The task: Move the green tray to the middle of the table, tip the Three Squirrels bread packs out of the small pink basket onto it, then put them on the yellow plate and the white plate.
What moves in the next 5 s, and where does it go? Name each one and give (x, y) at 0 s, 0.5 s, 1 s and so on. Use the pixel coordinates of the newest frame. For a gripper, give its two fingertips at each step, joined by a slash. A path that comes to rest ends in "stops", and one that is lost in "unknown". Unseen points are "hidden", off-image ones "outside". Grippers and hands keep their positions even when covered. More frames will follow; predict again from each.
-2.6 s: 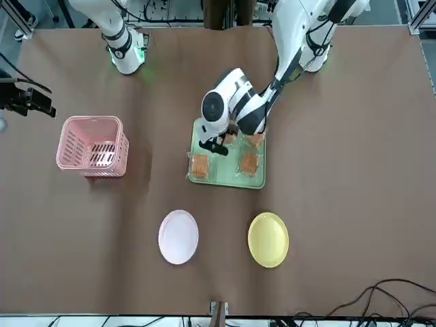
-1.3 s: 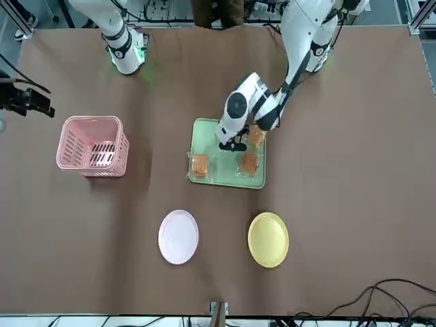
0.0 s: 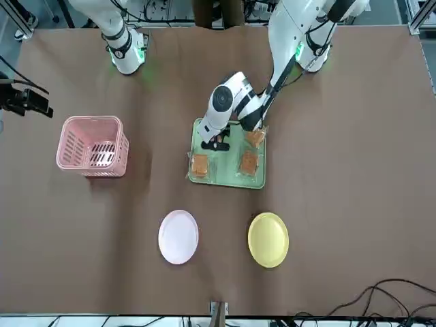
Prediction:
left gripper: outside outside outside outside outside (14, 143)/(42, 140) (82, 168)/(107, 164) (132, 173)/(153, 171) (162, 171)/(182, 171) (185, 169)/(203, 170) (194, 167)/(207, 168)
right gripper: (212, 138)/(223, 140) (211, 140)/(222, 141) (211, 142)/(221, 143) (234, 154)/(248, 154) (294, 180)/(315, 179) (354, 207)/(382, 204) (375, 194)/(408, 193) (350, 182)/(379, 185) (301, 173)/(324, 179) (251, 163)/(269, 170) (241, 163)/(258, 169)

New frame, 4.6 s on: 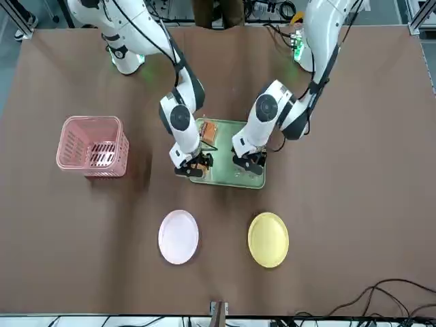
wrapped bread pack: (199, 166) (200, 166) (193, 181) (185, 196) (178, 211) (174, 229) (174, 236) (176, 234) stops
wrapped bread pack: (249, 163) (249, 163) hidden hidden hidden hidden hidden hidden hidden hidden (272, 252)
left gripper: (190, 168)/(207, 170) (195, 166)/(206, 168) (187, 181)/(198, 183) (178, 195)/(189, 198) (170, 209)/(181, 213) (167, 228)/(177, 230) (166, 235)/(177, 237) (164, 232)/(181, 234) (171, 211)/(190, 213) (183, 180)/(201, 181) (195, 149)/(212, 150)
right gripper: (240, 161)/(258, 168) (241, 163)/(258, 170) (242, 165)/(257, 171) (243, 167)/(256, 172) (244, 169)/(255, 174) (245, 169)/(255, 174) (249, 176)/(260, 180) (269, 197)/(280, 199) (278, 215)/(291, 217) (274, 228)/(289, 228) (269, 240)/(287, 240)

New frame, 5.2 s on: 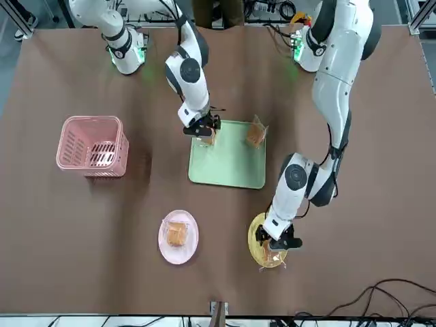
wrapped bread pack: (208, 134) (208, 134) (207, 134) (206, 139) (205, 146) (193, 176) (171, 206) (177, 234) (177, 235) stops
wrapped bread pack: (255, 134) hidden hidden hidden (255, 136) (256, 136) (257, 137) (257, 139) (267, 161) (271, 188) (273, 220)
left gripper: (200, 136)/(216, 137) (200, 136)/(215, 137) (201, 135)/(213, 136) (201, 139)/(212, 141) (200, 145)/(210, 148) (185, 172)/(195, 176) (162, 207)/(172, 211) (168, 234)/(178, 231) (168, 237)/(178, 232) stops
right gripper: (268, 245)/(286, 245) (256, 203)/(275, 206) (244, 161)/(263, 167) (242, 140)/(260, 148) (247, 133)/(262, 140) (250, 134)/(261, 140) (252, 134)/(262, 140) (252, 136)/(262, 142) (260, 155)/(270, 160) (266, 181)/(276, 185) (269, 212)/(280, 214)

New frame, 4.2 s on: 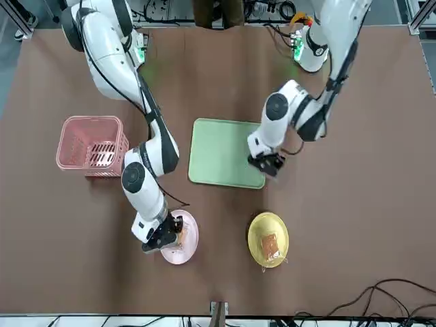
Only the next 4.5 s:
wrapped bread pack: (270, 170) (272, 201) (273, 232) (274, 250) (273, 250) (273, 250) (273, 250) (272, 250) (271, 246) (270, 244)
left gripper: (168, 238)/(178, 232) (168, 239)/(178, 233) (168, 239)/(178, 233) (168, 240)/(179, 233) (167, 239)/(181, 231) (165, 237)/(182, 229) (143, 229)/(164, 222) (49, 202)/(80, 200) (7, 140)/(32, 138) (7, 117)/(30, 115)
right gripper: (264, 162)/(274, 168) (267, 194)/(278, 197) (270, 225)/(281, 226) (271, 244)/(283, 243) (270, 243)/(282, 242) (270, 243)/(282, 242) (269, 244)/(284, 242) (268, 245)/(289, 242) (281, 236)/(305, 232) (315, 196)/(342, 194)

